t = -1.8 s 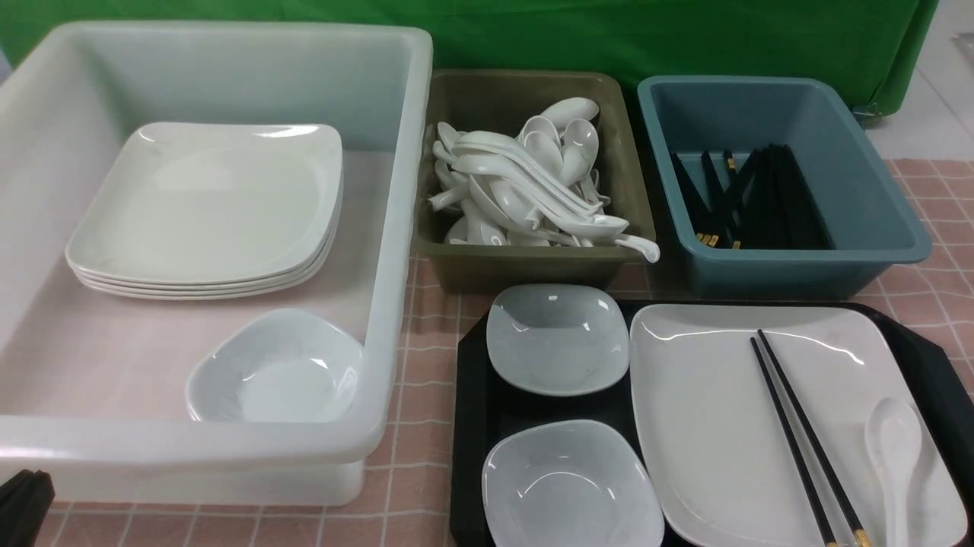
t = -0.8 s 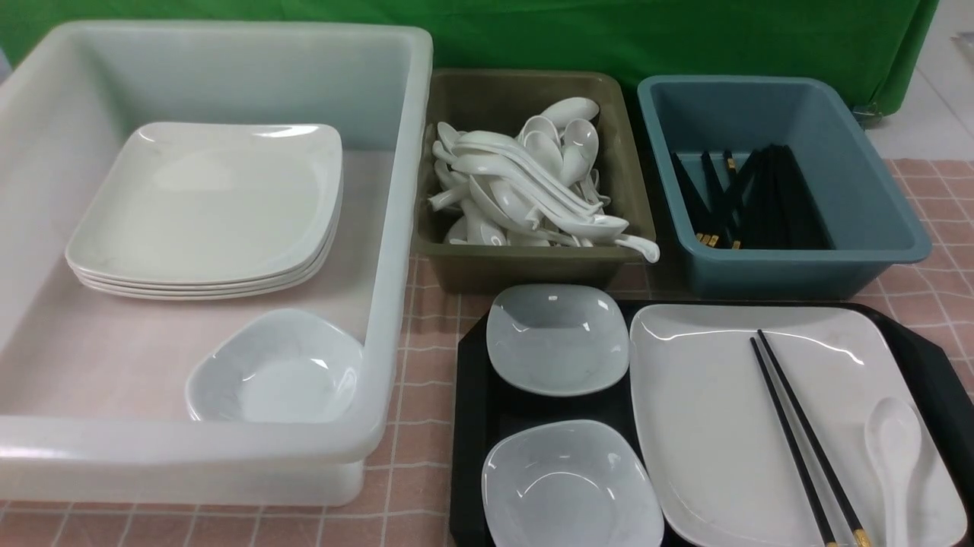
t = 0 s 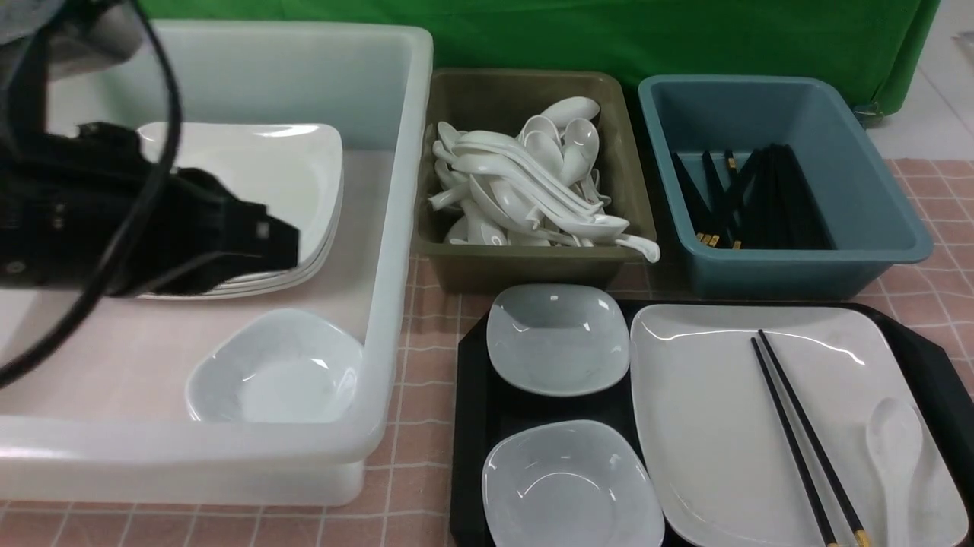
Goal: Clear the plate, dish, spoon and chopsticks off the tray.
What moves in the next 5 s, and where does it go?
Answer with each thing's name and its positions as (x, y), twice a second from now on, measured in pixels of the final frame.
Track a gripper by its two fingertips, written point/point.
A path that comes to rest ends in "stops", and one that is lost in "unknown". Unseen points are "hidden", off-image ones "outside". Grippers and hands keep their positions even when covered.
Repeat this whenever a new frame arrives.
white ceramic spoon: (893, 468) (893, 468) (893, 468) (832, 301) (714, 150) (583, 95) (566, 128) (566, 128) (566, 128) (566, 128) hidden
pair of black chopsticks: (805, 441) (805, 441) (805, 441) (803, 441) (802, 441) (802, 441) (802, 441) (802, 441) (805, 441) (867, 398) (826, 307)
robot's left gripper: (293, 249)/(293, 249) (637, 443)/(637, 443) (712, 458)/(712, 458) (687, 408)/(687, 409) (457, 147)/(459, 148) (414, 169)/(415, 170) (493, 287)/(494, 287) (635, 458)/(636, 459) (670, 497)/(672, 498) (722, 403)/(724, 404) (692, 127)/(693, 128)
robot's right gripper: outside (959, 485)/outside (870, 499)/(921, 506) (892, 469)/(915, 472) (673, 131)/(690, 133) (562, 100)/(596, 111) (672, 44)/(676, 44) (811, 434)/(874, 424) (789, 490)/(840, 482) (844, 400)/(865, 396) (822, 100)/(842, 99)

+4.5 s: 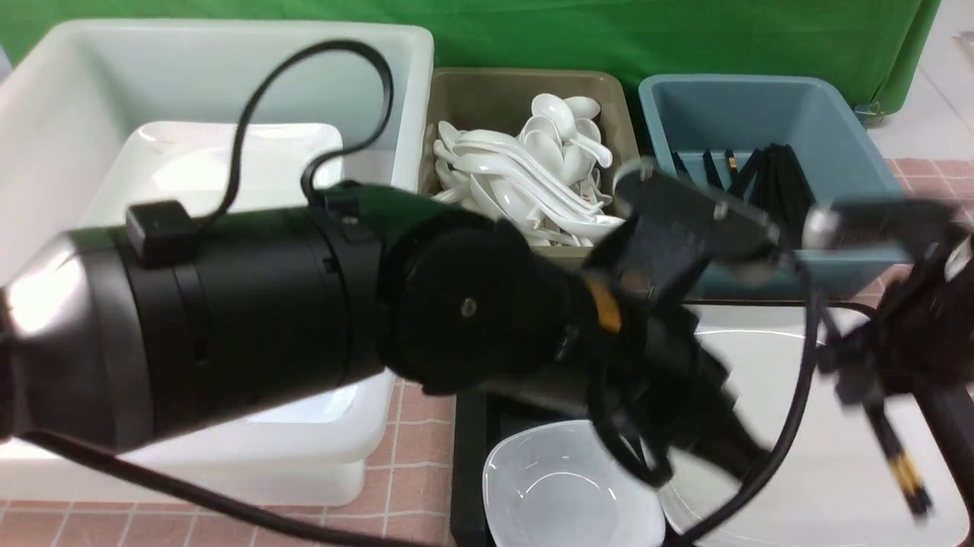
pair of black chopsticks: (867, 398) (826, 307) (784, 216) (768, 195) (765, 195) (765, 195) (765, 195) (765, 195) (765, 195) hidden hidden
small white dish: (571, 489) (571, 489) (571, 489) (571, 489) (571, 489) (571, 489) (576, 493) (595, 466) (564, 396) (341, 334) (253, 357)
robot's left gripper: (722, 403)/(724, 404) (692, 127)/(693, 128) (630, 258)/(631, 259) (556, 453)/(557, 453) (534, 434)/(549, 450) (521, 393)/(567, 445) (519, 439)/(556, 481) (538, 445)/(544, 450) (516, 270)/(519, 272) (174, 211)/(178, 211) (189, 332)/(218, 327)
robot's right gripper: (844, 400)/(865, 396) (822, 100)/(842, 99) (760, 151)/(801, 154) (905, 189)/(909, 188) (834, 426)/(837, 425) (833, 463)/(836, 461) (832, 461)/(835, 459) (832, 462)/(835, 460) (816, 352)/(818, 350) (653, 367)/(655, 363) (608, 407)/(611, 403)

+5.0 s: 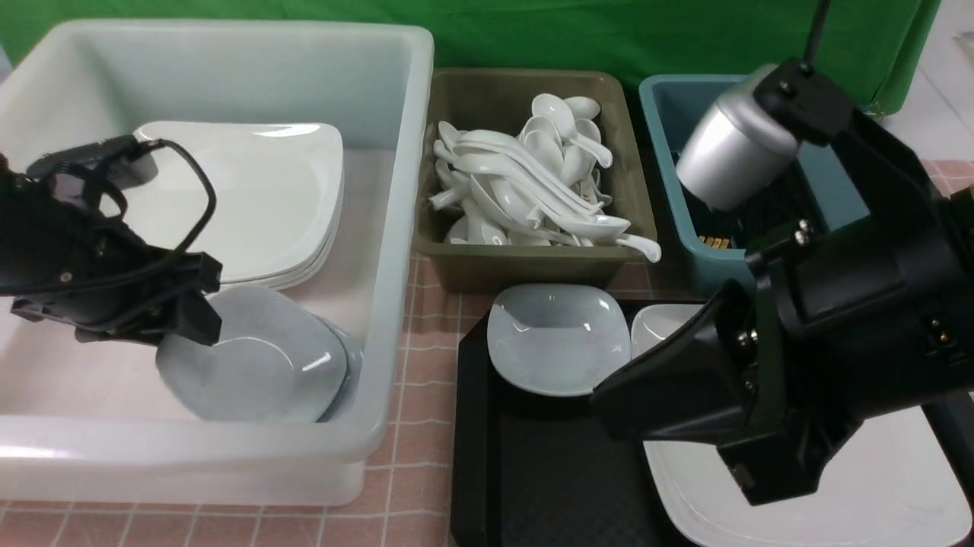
small white dish: (253, 357) (275, 368) stops
small white dish: (557, 339) (557, 339) (557, 339) (557, 333) (541, 305) (374, 250) (234, 254) (263, 338) (272, 366) stops
robot's left gripper: (189, 332)/(218, 327) (326, 170)/(335, 171) (549, 367)/(568, 392) (559, 357)/(588, 408) (580, 362)/(583, 366) (398, 103)/(401, 105) (292, 282)/(295, 283) (302, 306)/(342, 321) (486, 200)/(492, 202) (636, 323)/(661, 332) (620, 324)/(671, 340)
robot's right gripper: (608, 407)/(611, 403) (860, 268)/(864, 265) (955, 289)/(960, 285) (939, 303)/(943, 300) (918, 328)/(922, 325) (790, 156)/(794, 154) (502, 153)/(506, 150) (500, 150)/(504, 147) (903, 10)/(908, 8) outside outside

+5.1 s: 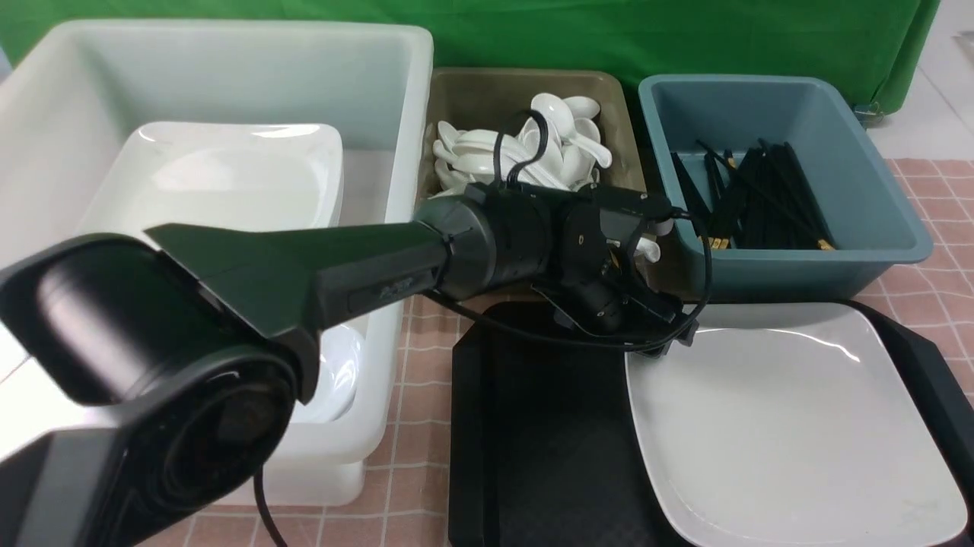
white square plate: (788, 425) (794, 430) (749, 433) (680, 362) (613, 152) (464, 149) (314, 145) (197, 151) (205, 190) (207, 198) (207, 198)
robot's left gripper: (622, 326)/(671, 342) (648, 333)/(666, 338) (642, 299)/(647, 302) (624, 200)/(627, 201) outside outside (15, 78)/(17, 74) (66, 170)/(77, 159) (15, 192)/(69, 162) outside (14, 253)/(14, 253)
robot's right gripper: outside outside outside outside (917, 215)/(921, 212) (612, 134)/(615, 131) (458, 98)/(461, 95) (452, 106)/(455, 104) (469, 115)/(473, 112) outside outside

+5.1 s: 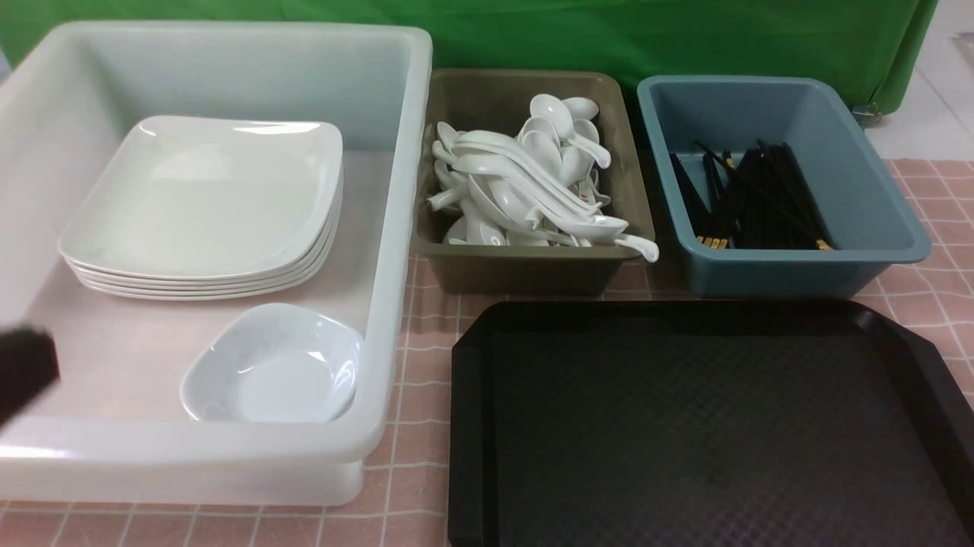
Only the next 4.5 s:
robot's left gripper: (35, 348)/(35, 348) (87, 441)/(89, 442) (88, 442)/(89, 442) (10, 417)/(12, 417) (13, 476)/(15, 477) stops

